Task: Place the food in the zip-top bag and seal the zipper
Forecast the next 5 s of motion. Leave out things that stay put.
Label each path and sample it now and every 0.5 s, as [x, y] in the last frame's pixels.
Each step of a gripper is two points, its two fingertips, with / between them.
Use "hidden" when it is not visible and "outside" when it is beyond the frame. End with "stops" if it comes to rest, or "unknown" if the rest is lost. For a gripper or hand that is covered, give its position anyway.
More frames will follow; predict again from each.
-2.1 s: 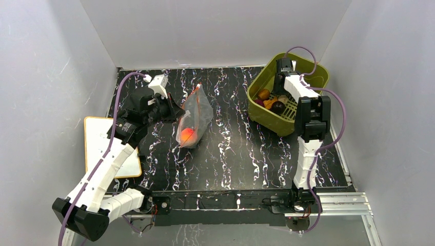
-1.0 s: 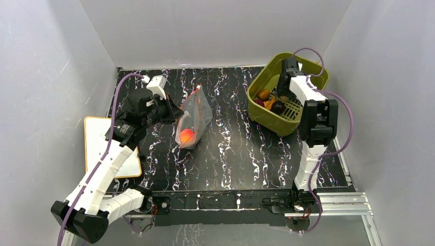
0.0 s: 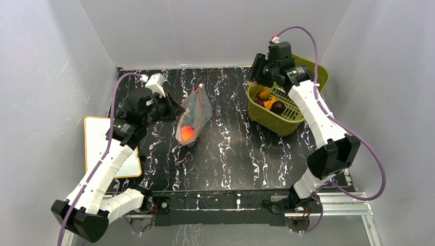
pale garlic bulb: [252, 83] [220, 91] [199, 101] [194, 115] [195, 133] [196, 134] [195, 133] [195, 134] [192, 134] stops
robot's right gripper: [246, 79]/[254, 81] [212, 88]/[219, 91] [191, 98]/[197, 101] [190, 104]/[201, 108] [190, 96]/[201, 99] [224, 79]/[235, 80] [266, 83]/[277, 86] [271, 88]/[279, 92] [267, 87]/[276, 92] [263, 88]/[271, 93] [262, 90]/[269, 94]

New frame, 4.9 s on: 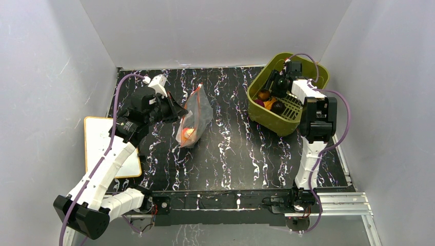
clear zip-top bag: [195, 118] [194, 118] [194, 118] [194, 117] [194, 116] [196, 117] [196, 117] [195, 118] [195, 117] [196, 115] [204, 114]
round orange-brown fruit: [264, 94] [265, 96] [265, 89] [264, 81] [230, 79] [197, 94] [199, 105] [194, 117] [192, 123] [193, 120] [206, 119]
robot's right gripper: [262, 89]/[270, 93] [262, 92]/[268, 95] [266, 93]/[273, 96] [275, 82]/[283, 86] [247, 73]/[255, 76] [206, 83]/[214, 84] [192, 98]/[200, 98] [192, 107]/[205, 107] [192, 104]/[204, 105] [210, 84]/[223, 85] [251, 81]/[264, 83]

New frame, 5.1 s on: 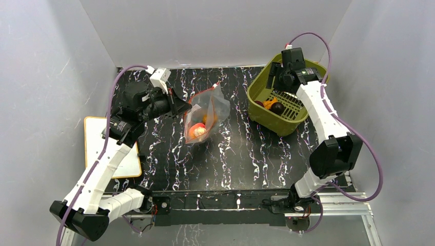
round orange-brown fruit: [209, 120] [197, 126] [203, 126] [201, 126] [200, 126] [199, 125] [200, 123] [201, 119] stops
dark round mangosteen: [277, 108] [277, 108] [277, 108] [277, 108] [277, 108] [278, 105] [281, 94] [274, 86] [239, 87] [212, 91] [203, 107]
robot's right gripper: [268, 87]/[281, 89] [266, 98]/[282, 102] [268, 103]/[284, 107] [271, 104]/[283, 107] [273, 104]/[283, 106] [274, 99]/[284, 102] [279, 89]/[290, 92] [270, 78]/[281, 81] [229, 82]/[240, 84] [204, 89]/[215, 90] [199, 100]/[212, 100]

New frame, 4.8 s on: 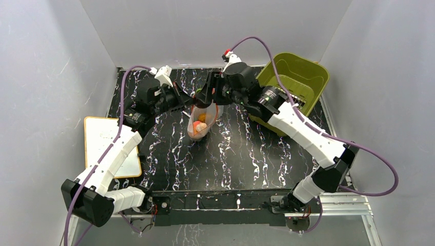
dark round mangosteen: [202, 100] [205, 119] [205, 123] stops
robot's right gripper: [199, 96]/[209, 97] [199, 101]/[215, 101] [207, 90]/[223, 90] [249, 87]/[265, 87] [250, 105]/[264, 101] [269, 86]/[280, 88] [271, 97]/[280, 98] [271, 97]/[280, 99] [271, 95]/[277, 96] [272, 95]/[277, 96] [274, 99]/[275, 99]

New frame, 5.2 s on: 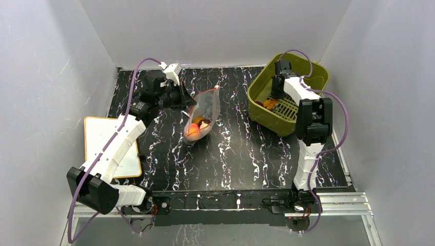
knobbly orange food piece: [271, 103] [274, 97] [275, 87] [246, 83] [215, 93] [206, 109] [205, 116] stops
robot's right gripper: [276, 97]/[276, 97] [280, 89]/[280, 90] [282, 76]/[283, 76] [244, 72]/[244, 72] [209, 81]/[210, 80] [202, 98]/[204, 98] [201, 93]/[213, 86] [224, 91]/[239, 85] [251, 108]/[266, 103] [256, 111]/[262, 109] [246, 97]/[249, 97]

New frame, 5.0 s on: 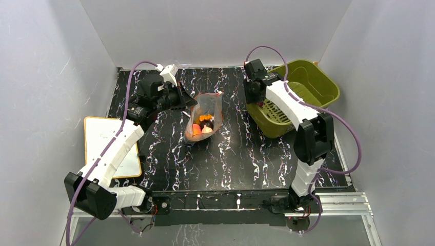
purple onion: [259, 102] [256, 93] [256, 89] [256, 88] [256, 89] [256, 89] [256, 89] [258, 90] [262, 84] [253, 77] [225, 89]
robot's right gripper: [248, 103]/[252, 102] [243, 87]/[246, 87] [241, 78]/[250, 81] [251, 68]/[265, 77] [255, 73]/[266, 84] [253, 80]/[263, 92] [251, 84]/[260, 94] [253, 86]/[259, 94] [256, 85]/[264, 92] [259, 77]/[269, 83] [234, 81]/[244, 82]

